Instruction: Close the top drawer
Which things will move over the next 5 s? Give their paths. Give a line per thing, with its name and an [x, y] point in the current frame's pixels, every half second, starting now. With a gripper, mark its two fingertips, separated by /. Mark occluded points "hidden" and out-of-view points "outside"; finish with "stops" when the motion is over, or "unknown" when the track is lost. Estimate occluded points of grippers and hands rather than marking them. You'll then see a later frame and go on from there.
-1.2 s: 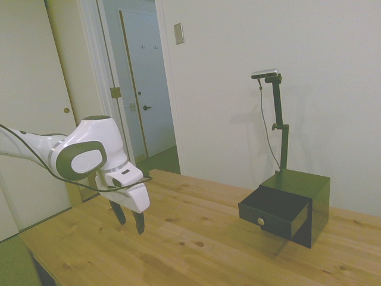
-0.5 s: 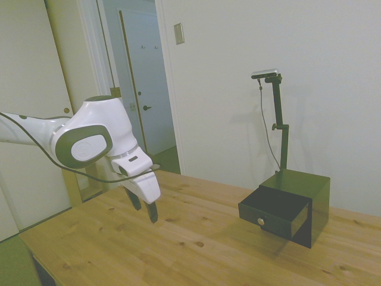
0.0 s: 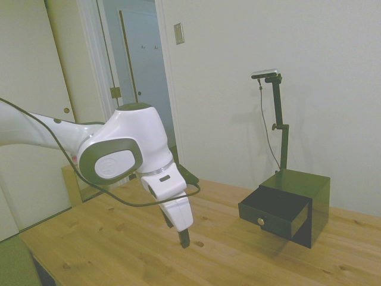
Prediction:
black drawer with metal knob: [274, 211] [274, 211] [274, 211] [274, 211] [274, 211] [274, 211] [275, 211] [275, 210] [280, 206] [287, 200] [291, 196]
gripper: [185, 243]/[172, 224] [230, 243]/[214, 224] [252, 230]/[233, 213] [256, 230]/[237, 214] [256, 228]/[236, 213] [253, 227]/[240, 217] [249, 218]/[243, 214] [249, 219]/[249, 218] [255, 211]/[255, 211] [265, 206]/[265, 206] [274, 203]/[274, 203]

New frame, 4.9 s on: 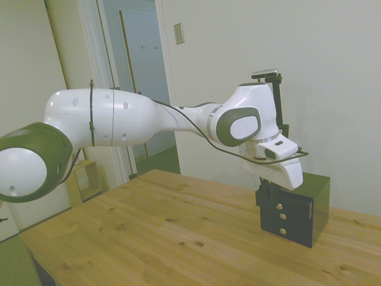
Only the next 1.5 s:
gripper: [273, 203]/[273, 203] [277, 201]/[277, 201] [279, 198]/[279, 198] [275, 197]/[275, 197]

